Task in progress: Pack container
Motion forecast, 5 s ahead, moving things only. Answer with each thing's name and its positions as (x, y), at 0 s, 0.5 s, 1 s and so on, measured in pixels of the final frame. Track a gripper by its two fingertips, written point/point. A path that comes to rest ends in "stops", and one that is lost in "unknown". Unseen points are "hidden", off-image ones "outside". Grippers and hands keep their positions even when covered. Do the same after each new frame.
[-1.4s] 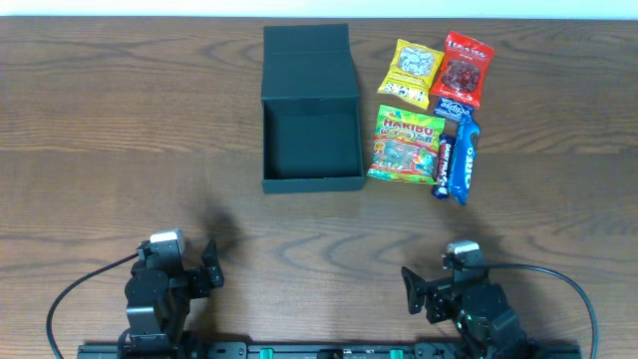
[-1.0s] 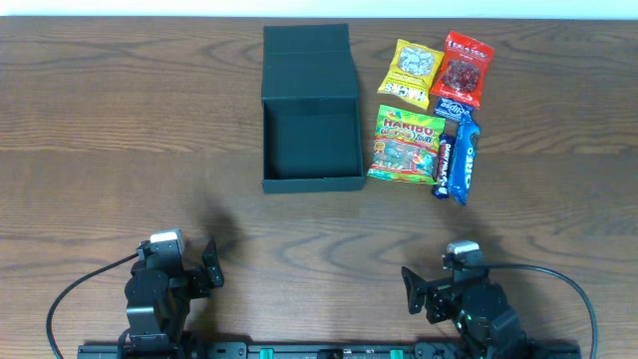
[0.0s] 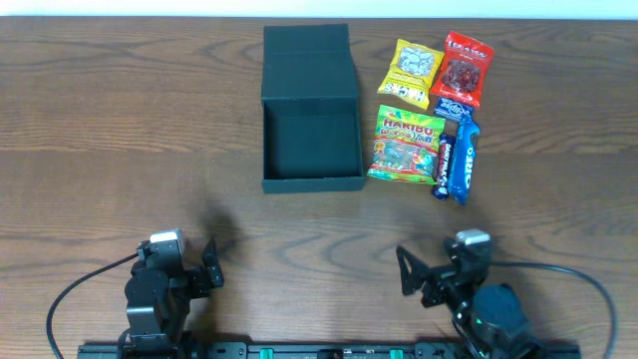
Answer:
green Haribo candy bag: (406, 145) (406, 145) (406, 145) (406, 144) (406, 141) (407, 139) (365, 112) (318, 98) (307, 127) (300, 145) (300, 145)
right gripper: (400, 248)/(466, 245) (393, 209)/(458, 209) (386, 169)/(451, 172) (381, 138)/(442, 143) (388, 143)/(427, 146) (395, 146)/(414, 147) (361, 125)/(374, 126) (319, 111)/(338, 111) (301, 128)/(335, 124) (312, 138)/(353, 134) (368, 141)/(405, 140)

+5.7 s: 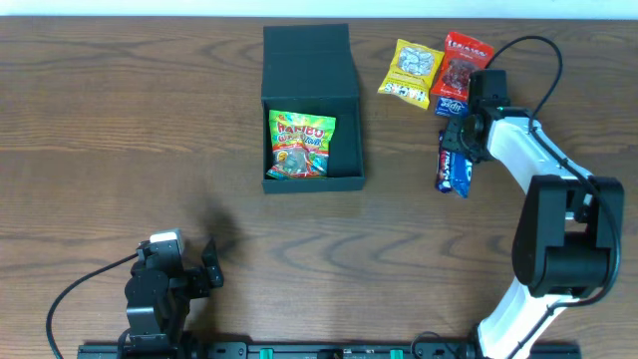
blue Oreo pack: (462, 155) (457, 159) (436, 102) (335, 115) (341, 142) stops
yellow candy bag: (411, 73) (411, 73) (411, 73) (411, 73) (411, 73) (411, 73) (411, 73) (414, 72) (411, 63) (376, 41) (352, 92)
right gripper: (446, 144)/(477, 149) (448, 146)/(470, 151) (430, 97)/(449, 100) (328, 116)/(346, 115) (327, 125)/(357, 123) (366, 72)/(408, 77) (385, 66)/(434, 75) (388, 78)/(423, 84) (392, 77)/(408, 79) (367, 71)/(381, 70) (344, 126)/(356, 122)

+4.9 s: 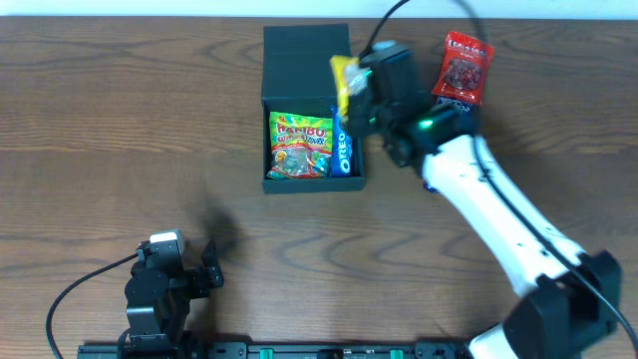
yellow candy bag: (357, 88) (331, 111) (304, 134) (297, 140) stops
red candy bag: (463, 69) (463, 69) (463, 69) (463, 69) (463, 69) (463, 69) (463, 69) (463, 69) (464, 67) (462, 58) (452, 17)
right gripper: (350, 122)/(362, 119) (320, 142)/(333, 136) (289, 162)/(305, 153) (289, 137)/(321, 127) (288, 158)/(313, 149) (284, 154)/(307, 146) (423, 62)/(469, 68) (448, 75)/(485, 85) (451, 80)/(475, 86) (454, 76)/(467, 79) (450, 34)/(463, 37)

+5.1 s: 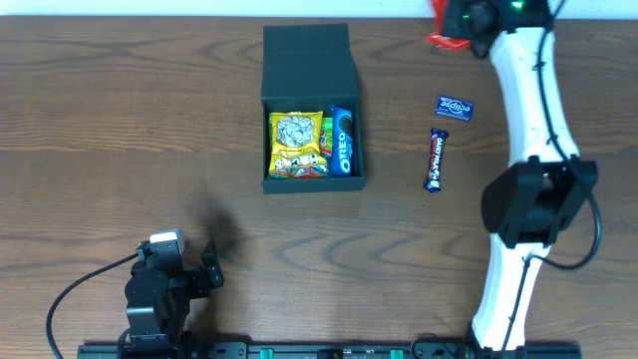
red candy bag: (451, 12) (359, 64) (309, 111) (295, 130) (298, 132) (297, 131) (297, 130) (296, 130) (294, 130) (291, 131) (289, 134)
right gripper: (450, 29)/(463, 31) (365, 86)/(378, 84) (312, 132)/(325, 129) (282, 148)/(307, 144) (286, 140)/(325, 133) (296, 142)/(322, 135) (298, 148)/(314, 142) (305, 140)/(320, 135) (313, 133)/(327, 131) (315, 130)/(328, 128) (304, 132)/(317, 131)

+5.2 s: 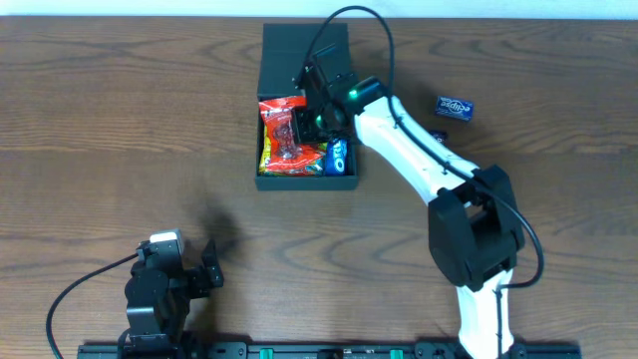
blue Eclipse mint tin: (454, 109) (454, 109) (454, 109) (454, 109) (454, 109) (453, 107) (449, 104) (439, 101) (438, 101) (438, 101) hidden
right gripper: (299, 134)/(312, 132) (293, 142)/(306, 139) (325, 131)/(344, 130) (380, 108)/(409, 112) (435, 86)/(475, 95) (436, 100)/(482, 111) (434, 102)/(480, 111) (430, 100)/(475, 110) (423, 99)/(464, 104) (422, 102)/(458, 104) (424, 105)/(455, 105)

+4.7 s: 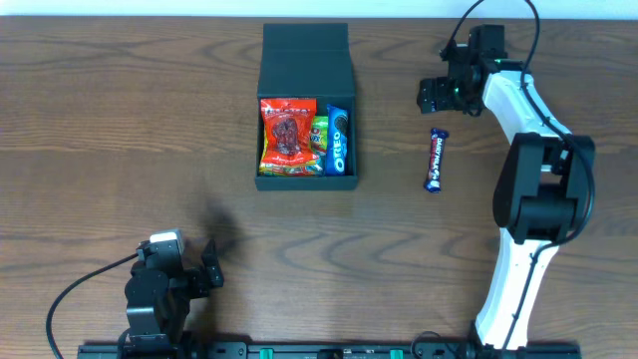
blue Eclipse mint tin: (438, 101) hidden hidden hidden hidden (321, 138) stops
Dairy Milk chocolate bar: (435, 161) (435, 161) (435, 161) (435, 161) (435, 161) (435, 161) (435, 161) (433, 160) (419, 149) (377, 112) (348, 132)
right gripper: (423, 104)/(458, 105) (426, 106)/(453, 106) (423, 103)/(449, 103) (399, 104)/(424, 108) (369, 106)/(393, 115) (340, 108)/(362, 121) (382, 129)/(426, 137) (411, 148)/(451, 155) (409, 137)/(427, 140) (368, 95)/(388, 97) (344, 91)/(371, 95)

